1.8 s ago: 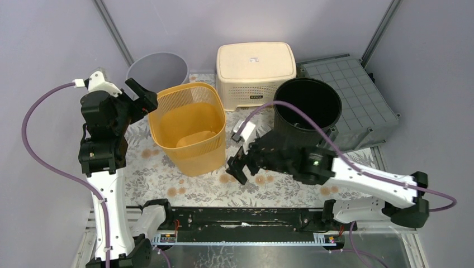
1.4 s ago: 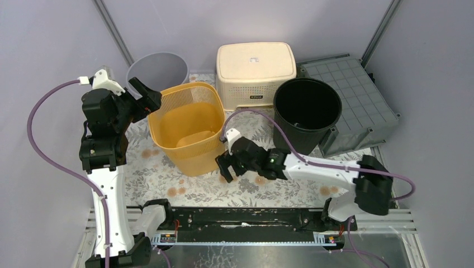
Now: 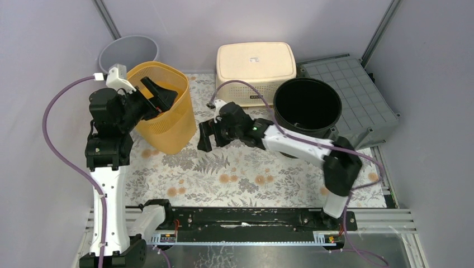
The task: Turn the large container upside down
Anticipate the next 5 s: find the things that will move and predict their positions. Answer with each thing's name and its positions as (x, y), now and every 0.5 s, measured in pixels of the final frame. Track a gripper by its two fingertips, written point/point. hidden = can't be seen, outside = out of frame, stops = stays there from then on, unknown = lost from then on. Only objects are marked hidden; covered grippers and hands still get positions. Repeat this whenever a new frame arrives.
large black bin: (304, 117) (304, 117) (304, 117) (304, 117) (304, 117) (304, 117) (304, 117) (304, 117) (304, 117) (299, 121) (283, 124)
robot's left gripper: (159, 99)/(178, 92) (171, 99)/(190, 95) (177, 96)/(195, 89) (175, 109)/(192, 104) (172, 131)/(188, 127) (173, 133)/(189, 128) (178, 126)/(194, 122) stops
robot's right gripper: (198, 148)/(215, 140) (217, 176)/(232, 165) (220, 152)/(236, 141) (220, 155)/(235, 149) (225, 156)/(240, 151) (227, 116)/(251, 111) (262, 105)/(287, 104) (266, 117)/(287, 115) (267, 121)/(281, 119) (275, 120)/(276, 120) (268, 114)/(269, 114)

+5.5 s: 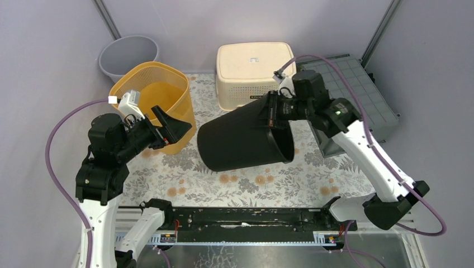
large black bin: (247, 137) (228, 152) (224, 153) (224, 154) (226, 158) (226, 159) (225, 160) (219, 155) (212, 145) (208, 143) (204, 142)
robot's left gripper: (175, 129)/(192, 125) (174, 133)/(191, 129) (174, 134)/(191, 130) (174, 135)/(192, 131) (177, 146)/(195, 141) (177, 149)/(195, 144) (176, 134)/(194, 130) (175, 121)/(192, 117) (167, 114)/(187, 109) (158, 122)/(180, 116) (157, 129)/(179, 122)
robot's right gripper: (250, 124)/(252, 124) (244, 137)/(244, 137) (247, 139)/(247, 140) (247, 140)/(247, 141) (248, 145)/(248, 146) (248, 146)/(248, 147) (248, 147)/(248, 148) (244, 139)/(244, 140) (236, 126)/(236, 127) (231, 124)/(231, 125) (223, 123)/(223, 124)

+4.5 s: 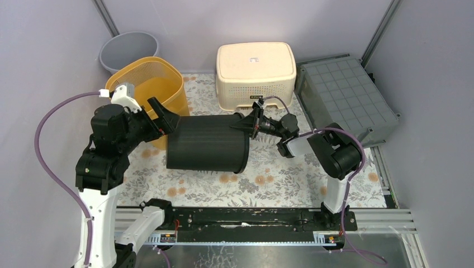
large black bin: (208, 143) (204, 142) (199, 141) (201, 141) (206, 141) (211, 144) (216, 144) (220, 143) (231, 143) (250, 147) (250, 147)
robot's left gripper: (158, 122)/(180, 116) (157, 129)/(179, 122) (159, 138)/(181, 131) (164, 132)/(185, 126) (170, 128)/(190, 122) (178, 128)/(195, 123) (183, 128)/(199, 123) (190, 125)/(206, 122) (204, 126)/(220, 125) (222, 141)/(239, 141) (224, 142)/(242, 142)
robot's right gripper: (231, 124)/(231, 125) (223, 123)/(223, 124) (221, 124)/(221, 124) (224, 125)/(223, 128) (232, 135)/(231, 140) (243, 142)/(241, 147) (251, 149)/(249, 153) (254, 156)/(255, 159) (262, 170)/(266, 174) (269, 177)/(279, 184) (291, 147)/(307, 156)

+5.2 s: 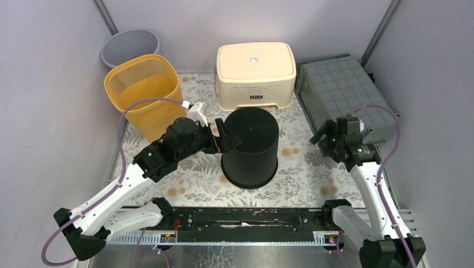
large black bin: (250, 147) (250, 147) (250, 147) (250, 147) (264, 150) (288, 154) (312, 159) (320, 160) stops
dark grey crate: (346, 104) (344, 103) (342, 101) (336, 98) (336, 98) (339, 99) stops
robot's left gripper: (224, 141)/(242, 141) (224, 140)/(241, 141) (223, 139)/(241, 139) (223, 139)/(241, 139) (227, 143)/(245, 143) (259, 140)/(278, 142) (296, 141)/(315, 146) (284, 135)/(303, 144) (263, 141)/(282, 149) (257, 141)/(276, 149) (256, 140)/(277, 148)
robot's right gripper: (310, 140)/(325, 152) (333, 136)/(341, 147) (329, 129)/(333, 135) (315, 119)/(321, 128) (324, 89)/(335, 100) (316, 106)/(324, 117) (319, 103)/(326, 114) (322, 96)/(329, 109) (343, 100)/(355, 119) (344, 121)/(353, 139) (339, 119)/(342, 127)

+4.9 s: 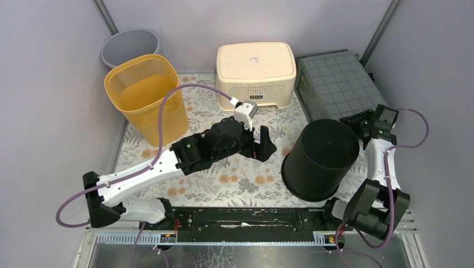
large black bin: (320, 160) (320, 160) (320, 160) (320, 160) (331, 158) (349, 155) (358, 154) (360, 154) stops
dark grey crate: (342, 98) (330, 96) stops
robot's left gripper: (256, 140)/(276, 148) (257, 139)/(278, 147) (253, 147)/(273, 153) (251, 166)/(271, 172) (283, 173)/(302, 182) (312, 167)/(330, 176) (325, 167)/(342, 176) (306, 148)/(326, 157) (224, 92)/(248, 92) (165, 74)/(189, 67) (163, 86)/(184, 80)
robot's right gripper: (341, 120)/(344, 128) (318, 111)/(322, 123) (349, 81)/(357, 98) (342, 73)/(344, 87) (335, 83)/(335, 97) (334, 82)/(334, 97) (330, 84)/(330, 97) (328, 76)/(328, 89) (326, 76)/(325, 89) (319, 82)/(320, 95) (314, 86)/(316, 99)

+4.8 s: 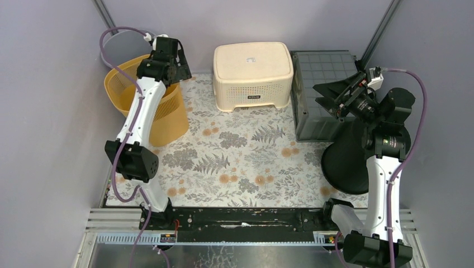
yellow basket: (147, 99) (145, 101) (147, 104) (148, 103) (137, 118) (154, 129) (168, 135) stops
robot's left gripper: (161, 81)/(183, 74) (170, 88)/(178, 86) (173, 101)/(179, 100) (170, 104)/(184, 101) (178, 104)/(180, 104) (198, 116)/(200, 116) (197, 129)/(213, 128) (205, 118)/(228, 111) (201, 114)/(222, 103) (200, 110)/(213, 103) (203, 111)/(203, 111)
robot's right gripper: (316, 85)/(317, 97) (312, 91)/(314, 103) (308, 99)/(310, 110) (307, 99)/(309, 111) (307, 99)/(309, 110) (307, 98)/(309, 109) (307, 98)/(309, 109) (307, 98)/(308, 109) (305, 98)/(306, 109) stops

